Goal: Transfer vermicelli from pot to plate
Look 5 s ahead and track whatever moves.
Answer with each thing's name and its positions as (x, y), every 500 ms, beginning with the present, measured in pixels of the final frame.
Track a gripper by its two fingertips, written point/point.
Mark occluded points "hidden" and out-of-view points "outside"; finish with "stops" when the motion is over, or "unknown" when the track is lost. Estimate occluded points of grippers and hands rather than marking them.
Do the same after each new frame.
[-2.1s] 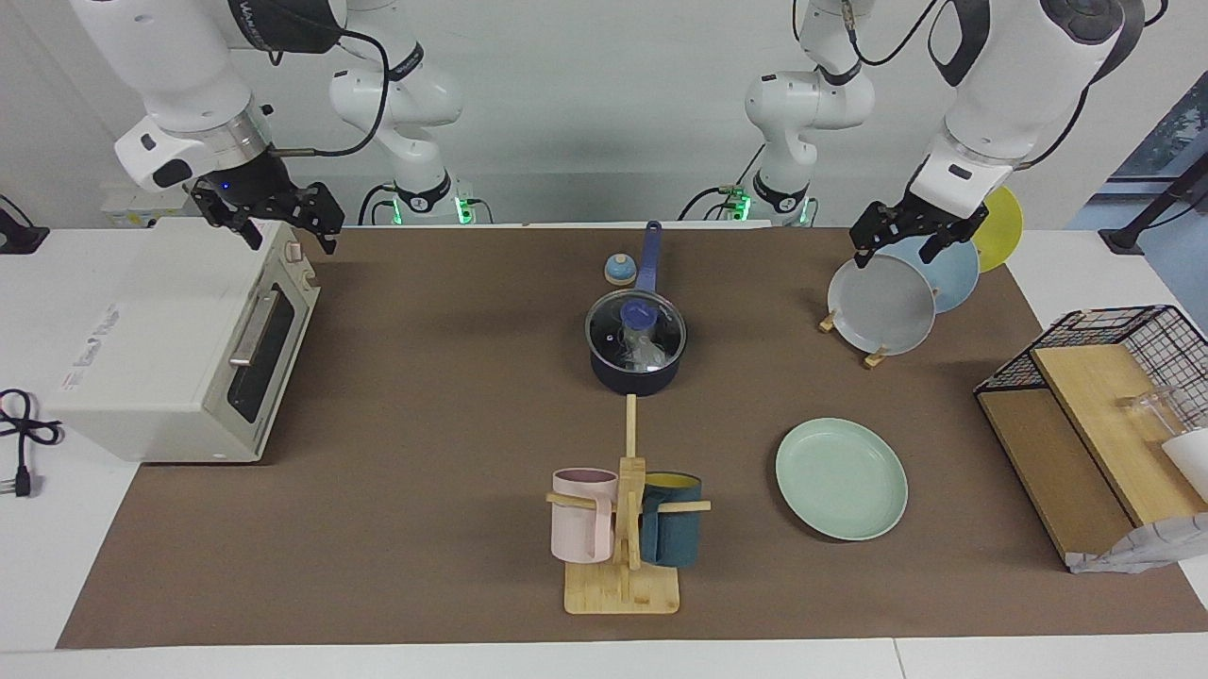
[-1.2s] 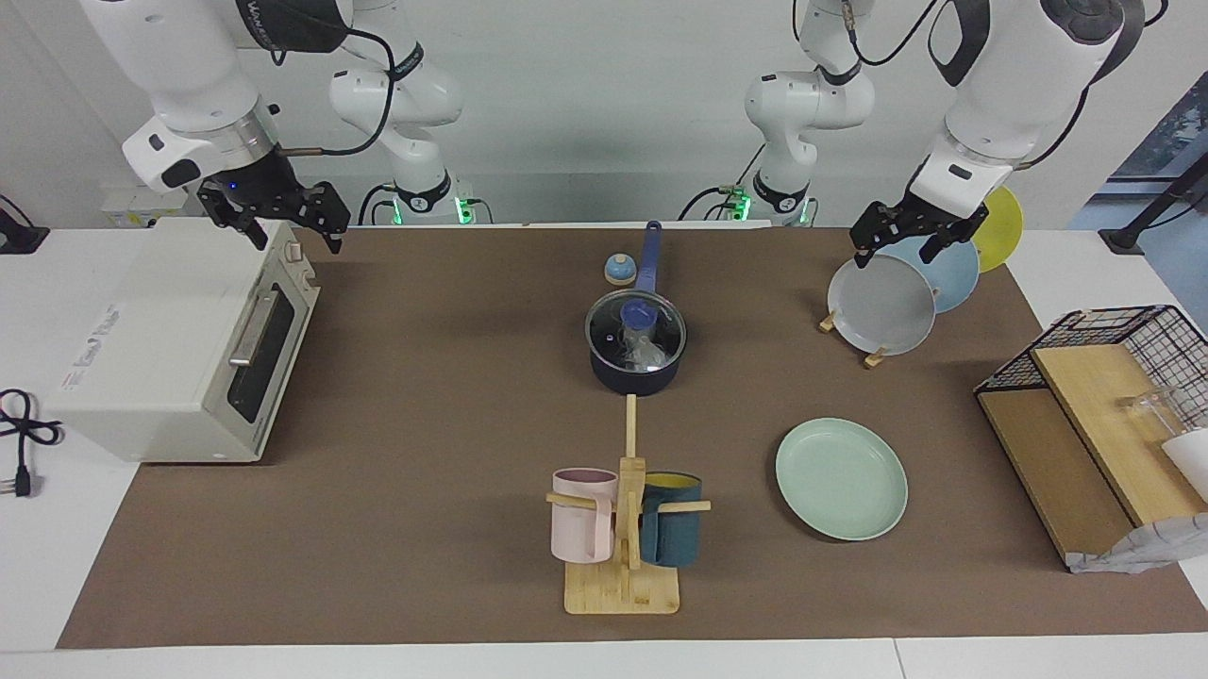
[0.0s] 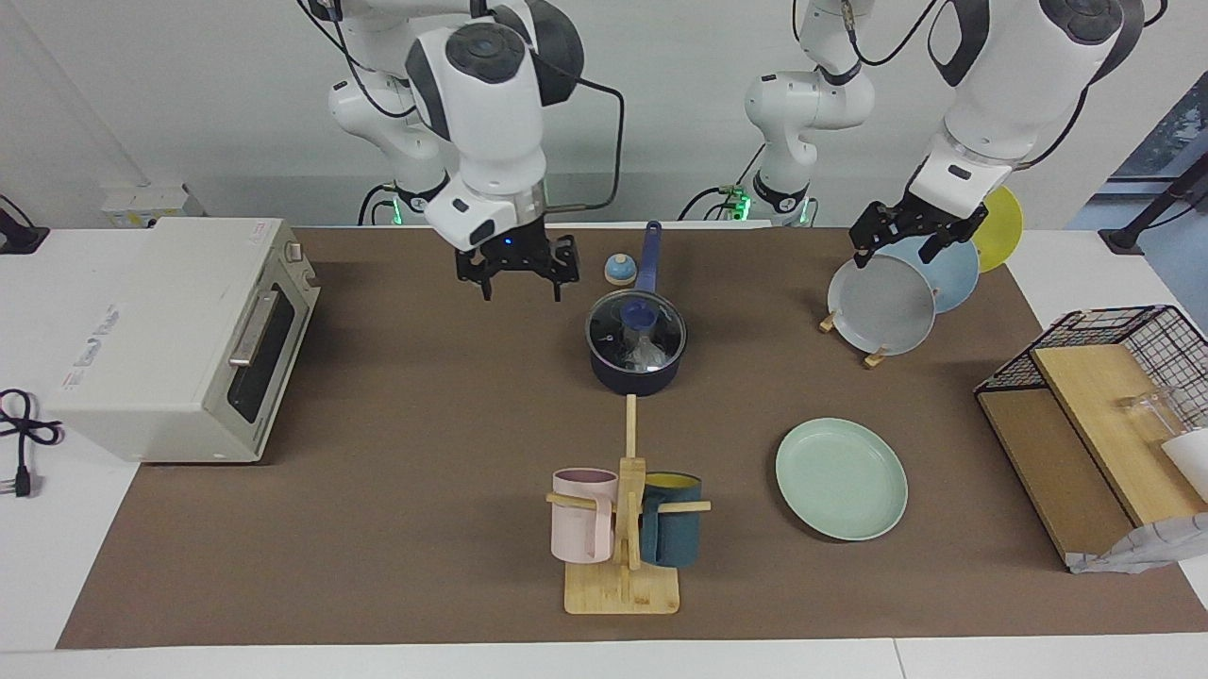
glass lid with blue knob: (636, 332) (636, 332) (636, 332) (636, 332) (636, 332) (636, 332) (638, 332) (640, 331) (630, 331) (572, 349) (470, 389)
robot's left gripper: (863, 263)/(924, 258) (864, 263)/(924, 258) (870, 264)/(930, 258) (870, 265)/(930, 259) (869, 267)/(929, 261) (871, 269)/(931, 263) (863, 270)/(924, 265) (835, 270)/(897, 268) (828, 269)/(891, 268) (827, 270)/(890, 268) (736, 288)/(794, 285)
robot's right gripper: (492, 297)/(556, 298) (582, 298)/(642, 301) (643, 302)/(697, 306) (628, 312)/(681, 316) (621, 314)/(672, 315) (620, 317)/(670, 313) (621, 316)/(665, 313) (622, 318)/(656, 316) (617, 309)/(654, 306) (544, 337)/(582, 335) (448, 372)/(487, 366)

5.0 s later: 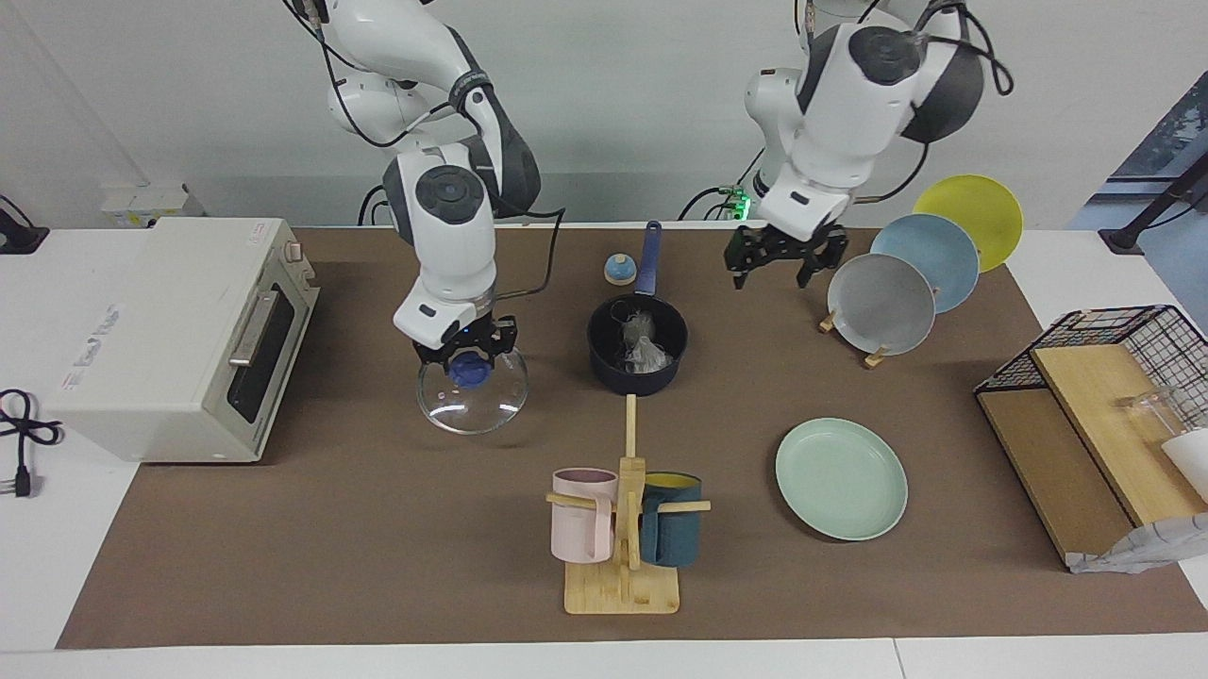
glass lid with blue knob: (472, 389) (438, 400) stops
white vermicelli bundle: (644, 347) (644, 347) (644, 347) (643, 349) (642, 351) (716, 353) (816, 359) (852, 445) (840, 481) stops
robot's left gripper: (744, 286)/(803, 284) (617, 324)/(668, 319) (606, 343)/(654, 336) (607, 351)/(650, 345) (629, 354)/(641, 354) (672, 319)/(684, 318) (819, 349)/(833, 348) (849, 439)/(862, 438) (834, 471)/(846, 471) (840, 448)/(890, 450) (889, 314)/(951, 311)
robot's right gripper: (452, 370)/(491, 365) (416, 385)/(454, 379) (421, 386)/(458, 380) (408, 391)/(444, 384) (395, 381)/(450, 372) (358, 332)/(422, 325) (313, 266)/(380, 262) (300, 256)/(368, 253) (285, 252)/(353, 251) (277, 235)/(345, 236) (278, 240)/(345, 240)

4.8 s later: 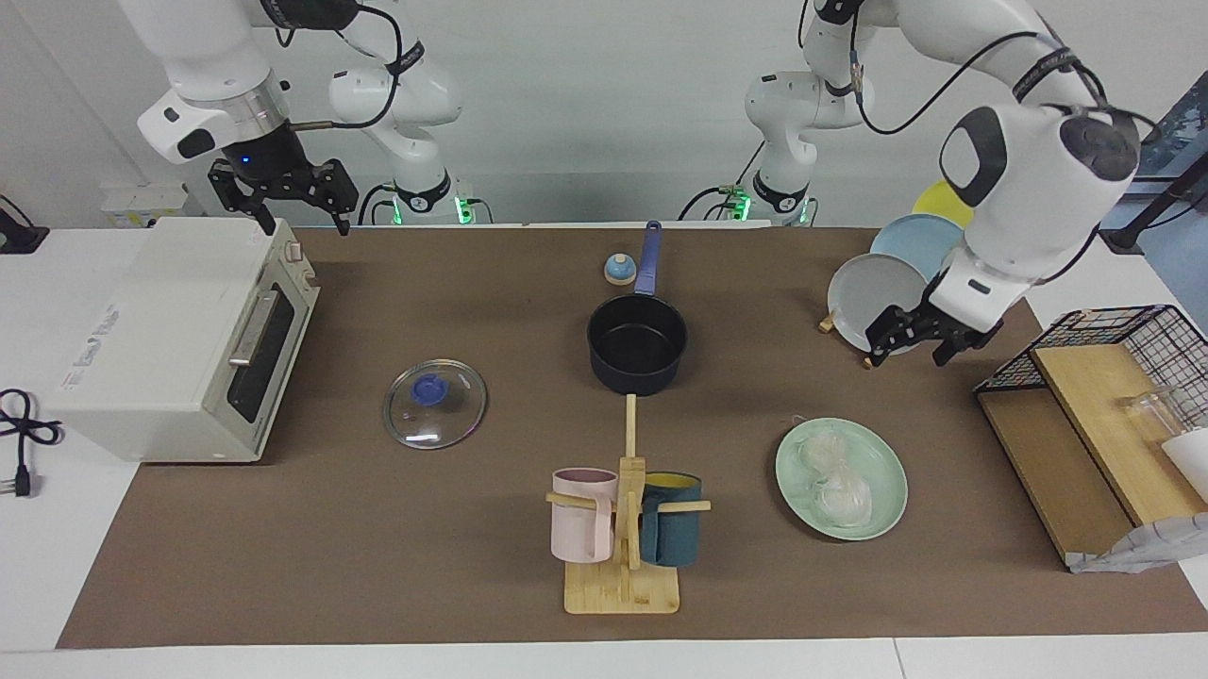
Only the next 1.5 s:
robot's left gripper: (880, 359)/(940, 357) (889, 263)/(949, 259) (885, 254)/(944, 250) (886, 243)/(946, 239)

